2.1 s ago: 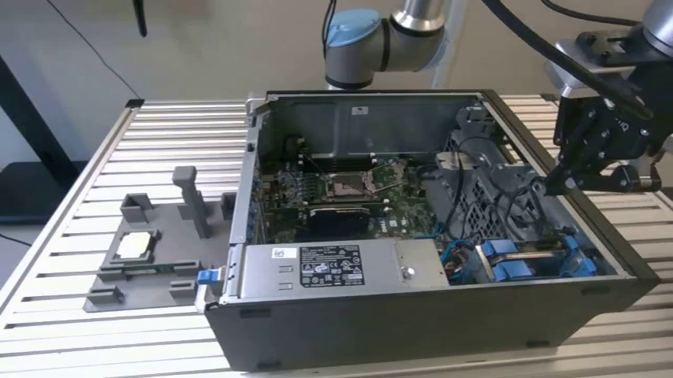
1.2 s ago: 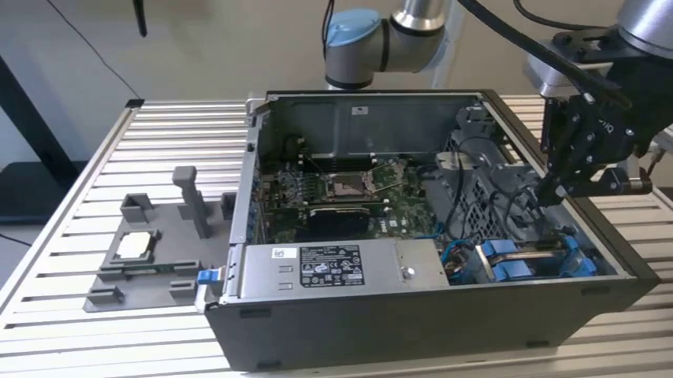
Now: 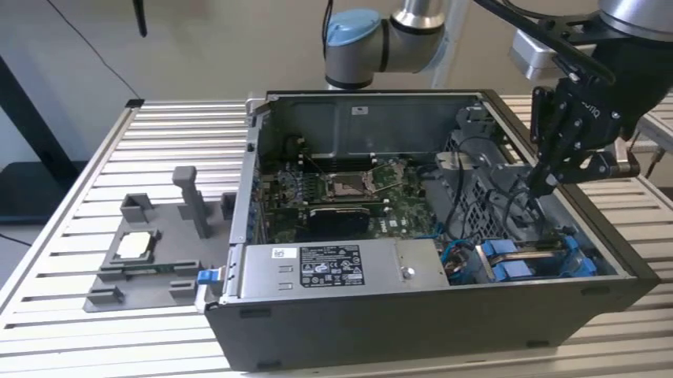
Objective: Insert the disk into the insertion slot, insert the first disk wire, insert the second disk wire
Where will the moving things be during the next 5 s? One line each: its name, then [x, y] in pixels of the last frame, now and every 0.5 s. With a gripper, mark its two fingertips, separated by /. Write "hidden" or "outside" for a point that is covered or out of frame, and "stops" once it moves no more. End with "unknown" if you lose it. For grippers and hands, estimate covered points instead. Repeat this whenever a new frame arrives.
gripper: [539, 184]/[541, 188] [530, 183]/[532, 187] [524, 186]/[527, 189] [525, 190]/[528, 194] [531, 195]/[534, 199] [536, 198]/[539, 202] [535, 198]/[538, 202] [534, 203]/[537, 207] [535, 212]/[538, 216] [538, 219]/[541, 223] [542, 220]/[545, 224]

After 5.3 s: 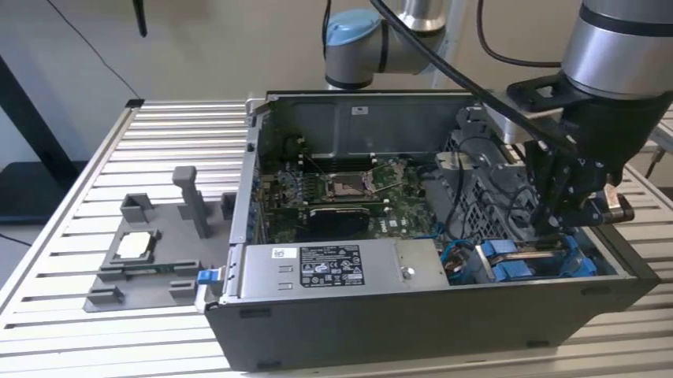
gripper: [543, 221]/[546, 225] [543, 221]/[546, 225] [542, 223]/[545, 227] [540, 225]/[543, 229] [538, 226]/[541, 231] [538, 227]/[541, 231] [538, 227]/[540, 231] [536, 228]/[539, 232] stops

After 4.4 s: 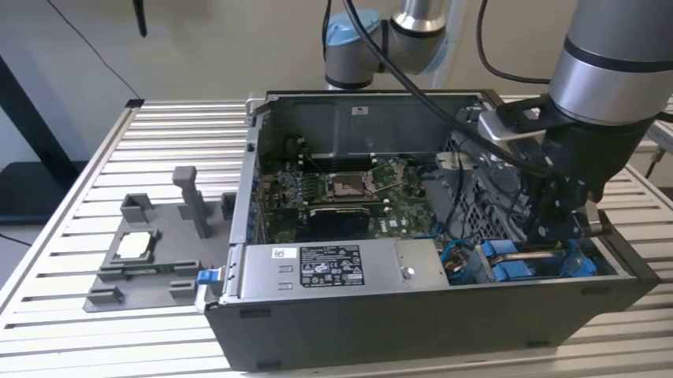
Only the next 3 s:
gripper: [534, 229]/[537, 233] [533, 231]/[535, 236] [532, 230]/[536, 235] [535, 219]/[543, 233] [541, 208]/[550, 222] [541, 204]/[550, 218] [545, 197]/[555, 212]

